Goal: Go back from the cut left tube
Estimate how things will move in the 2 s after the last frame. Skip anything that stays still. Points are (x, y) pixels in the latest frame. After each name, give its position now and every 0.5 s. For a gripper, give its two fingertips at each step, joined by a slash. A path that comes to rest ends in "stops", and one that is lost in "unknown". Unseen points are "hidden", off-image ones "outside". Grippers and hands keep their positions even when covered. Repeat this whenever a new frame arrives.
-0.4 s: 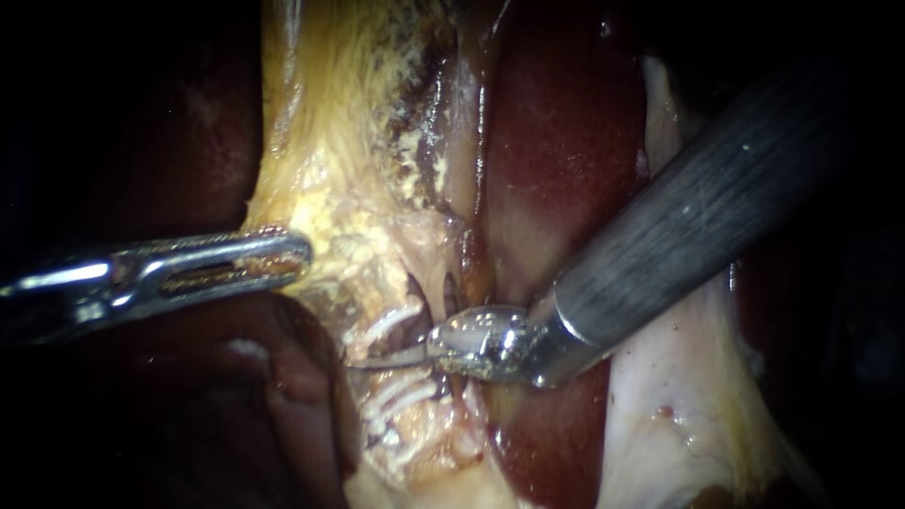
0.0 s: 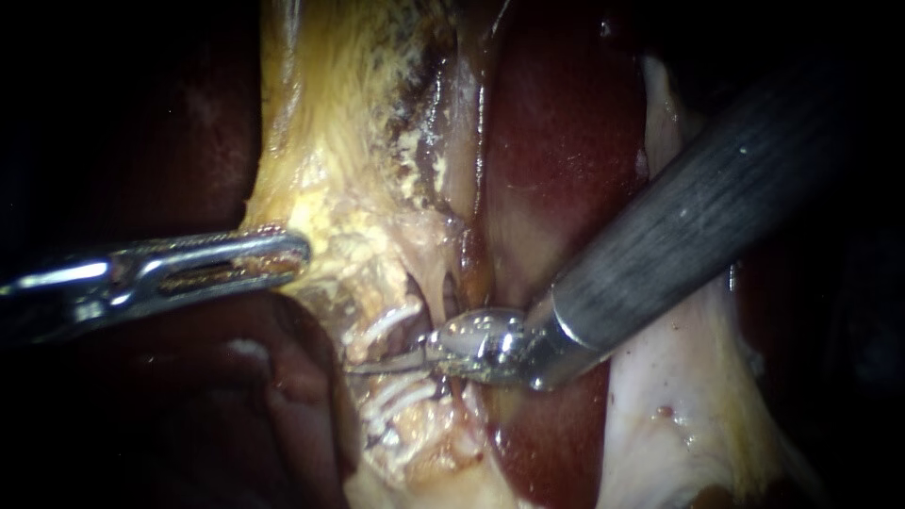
left gripper: (298, 233)/(310, 260) (297, 233)/(308, 260) (287, 223)/(298, 247) stops
right gripper: (349, 368)/(346, 372) (372, 344)/(355, 394) (386, 365)/(400, 431) (484, 288)/(498, 366) (518, 252)/(530, 332)

